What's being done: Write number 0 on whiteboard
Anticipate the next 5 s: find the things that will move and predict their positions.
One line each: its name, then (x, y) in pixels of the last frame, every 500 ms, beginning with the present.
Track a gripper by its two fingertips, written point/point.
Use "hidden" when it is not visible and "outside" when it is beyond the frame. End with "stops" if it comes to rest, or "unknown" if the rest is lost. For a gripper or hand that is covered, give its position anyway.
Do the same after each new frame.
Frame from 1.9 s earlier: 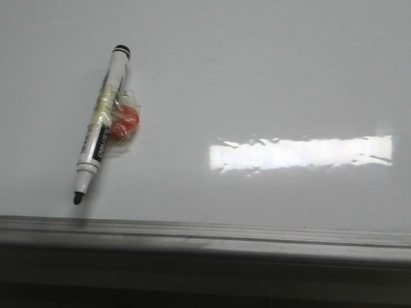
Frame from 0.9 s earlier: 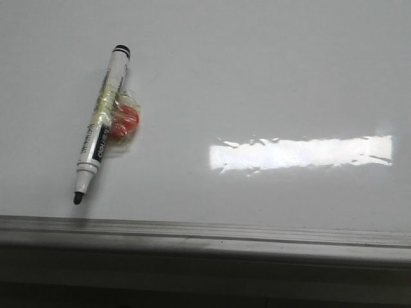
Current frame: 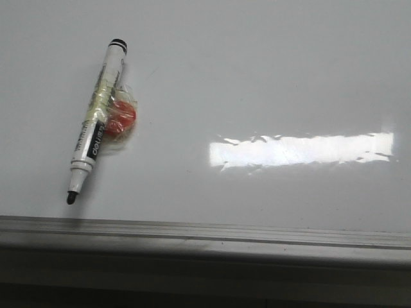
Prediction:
whiteboard marker with taped red magnet: (97, 119) (103, 118) (103, 118) (103, 118) (101, 119) (100, 112) (133, 77) (144, 70) (174, 35) (196, 13) (193, 20)
left gripper: outside outside outside outside (104, 148)/(58, 157) (103, 170)/(76, 172) (108, 164)/(94, 160) (69, 178)/(60, 168) (105, 145)/(94, 134) (133, 120)/(120, 108) (128, 130)/(116, 118)
right gripper: outside outside outside outside outside outside outside outside (150, 15)/(175, 12) (151, 17)/(178, 10) (163, 25)/(185, 13)

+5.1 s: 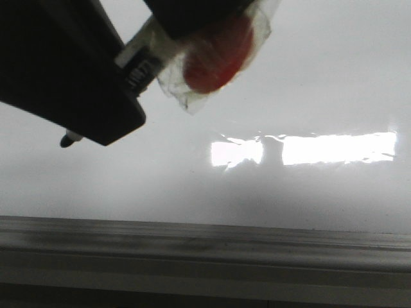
whiteboard marker with taped red magnet: (191, 22) (218, 9) (296, 9) (374, 9) (331, 1) (326, 6) (306, 21) (300, 45) (324, 56) (376, 30) (372, 4)
right gripper: (166, 27)/(186, 14) outside outside (381, 3)/(389, 6) outside (316, 4)/(325, 6) (297, 12)/(307, 18) (289, 35)/(301, 40) (315, 46)/(326, 51) (371, 21)/(380, 26) (376, 1)/(385, 3)

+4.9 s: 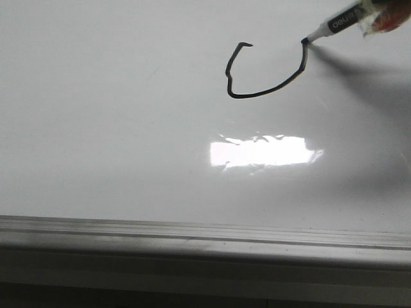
whiteboard marker with taped red magnet: (379, 4) (344, 3) (311, 12) (310, 13) hidden (157, 3) hidden hidden hidden hidden hidden
left gripper: outside outside outside outside outside outside outside outside (58, 18)/(18, 55) (60, 19)/(29, 47) (64, 19)/(31, 53)
right gripper: (376, 1)/(385, 3) outside (304, 7)/(315, 8) (302, 8)/(313, 9) outside outside outside outside outside outside outside

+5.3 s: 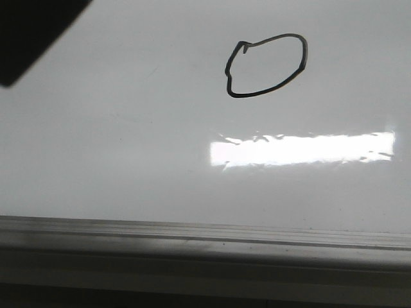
whiteboard marker with taped red magnet: hidden hidden hidden hidden hidden hidden (157, 24) (156, 11) (161, 27) (171, 48) (171, 47)
left gripper: (67, 19)/(24, 68) (74, 23)/(19, 82) (74, 18)/(21, 75) (95, 20)/(57, 61) (134, 35)/(116, 55) (158, 58)/(138, 71) (182, 81)/(161, 87) (183, 66)/(164, 74) (191, 60)/(163, 71) (203, 45)/(147, 66) (156, 22)/(106, 41)

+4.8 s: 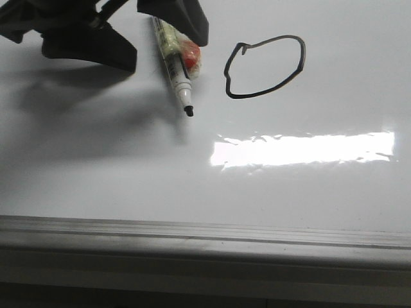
left gripper: (205, 37)/(134, 64) (83, 0)/(64, 6) outside outside outside outside outside outside outside outside outside

